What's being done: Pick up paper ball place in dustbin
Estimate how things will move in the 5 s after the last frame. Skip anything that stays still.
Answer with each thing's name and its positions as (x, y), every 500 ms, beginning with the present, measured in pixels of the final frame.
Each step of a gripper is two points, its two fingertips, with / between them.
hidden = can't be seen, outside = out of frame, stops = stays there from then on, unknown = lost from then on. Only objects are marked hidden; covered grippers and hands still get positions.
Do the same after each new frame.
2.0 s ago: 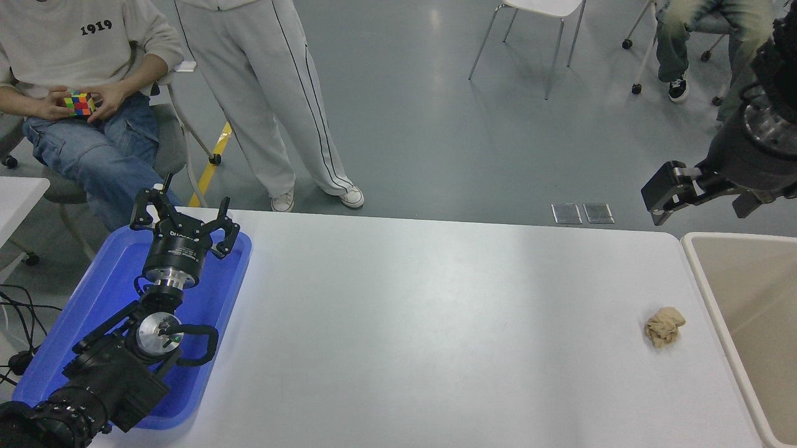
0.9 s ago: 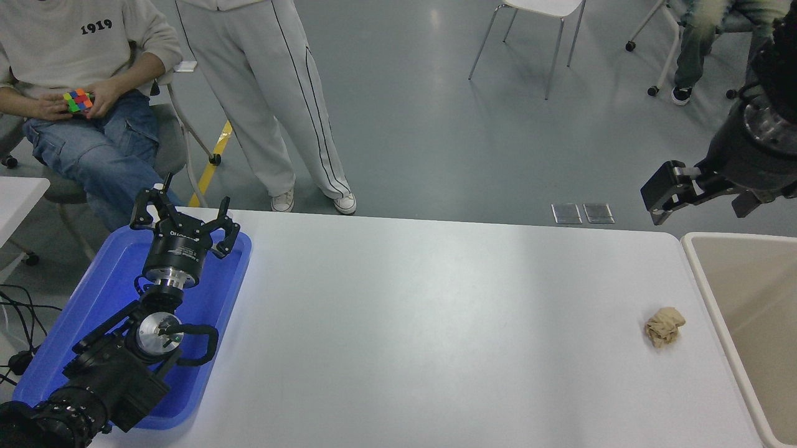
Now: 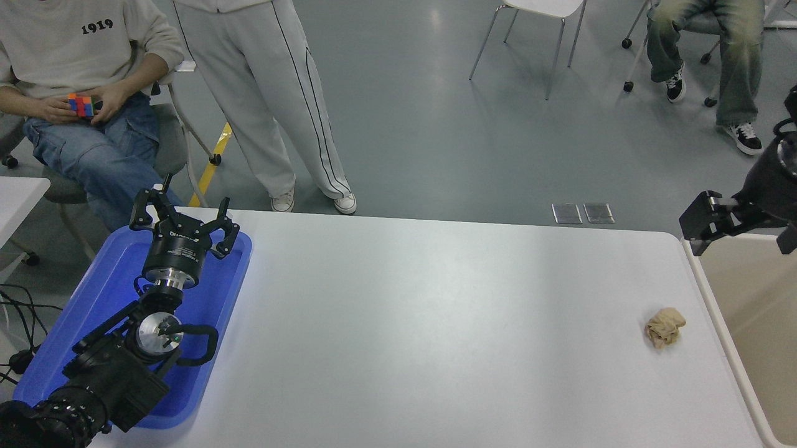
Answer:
crumpled brown paper ball: (664, 326) (664, 326) (664, 326) (664, 326) (663, 327) (663, 329) (661, 331) (659, 335) (655, 338) (679, 325) (708, 293)
robot's right gripper: (701, 250)/(783, 249) (684, 269)/(755, 276) (680, 287)/(743, 301) (677, 298)/(734, 316) (666, 301)/(720, 321) (643, 302)/(692, 323) (652, 308)/(684, 321) (668, 323)/(668, 323) (660, 326)/(660, 326) (685, 314)/(685, 314) (712, 280)/(712, 280)

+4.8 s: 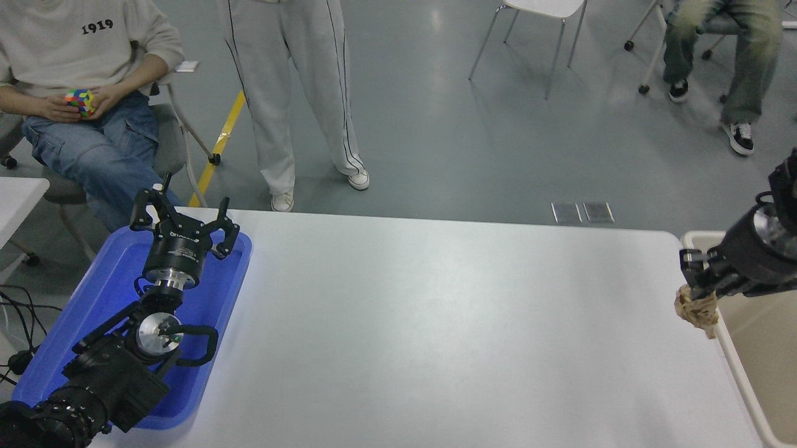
crumpled brown paper ball: (697, 307) (726, 270) (771, 258) hidden hidden hidden hidden (795, 335) (770, 357) hidden hidden
robot's right gripper: (701, 298)/(701, 298) (733, 253)/(733, 253) (774, 243)/(774, 243) outside outside outside outside outside outside outside outside

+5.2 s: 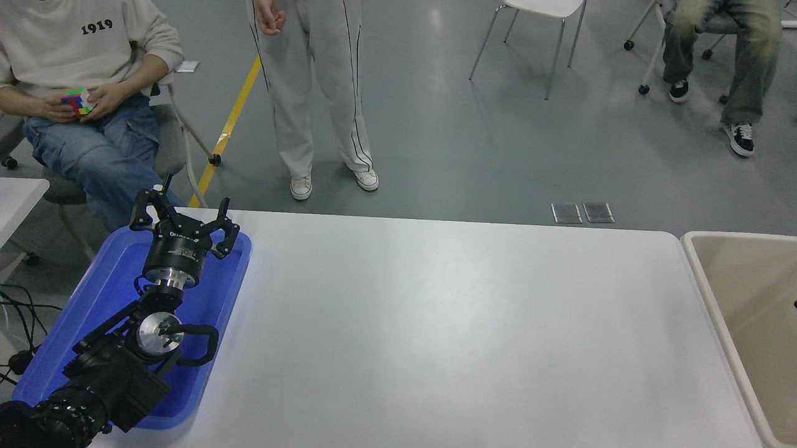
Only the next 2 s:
robot's right gripper: outside (737, 192)/(708, 236) (683, 174)/(640, 206) (670, 176)/(622, 205) (663, 184)/(616, 212)

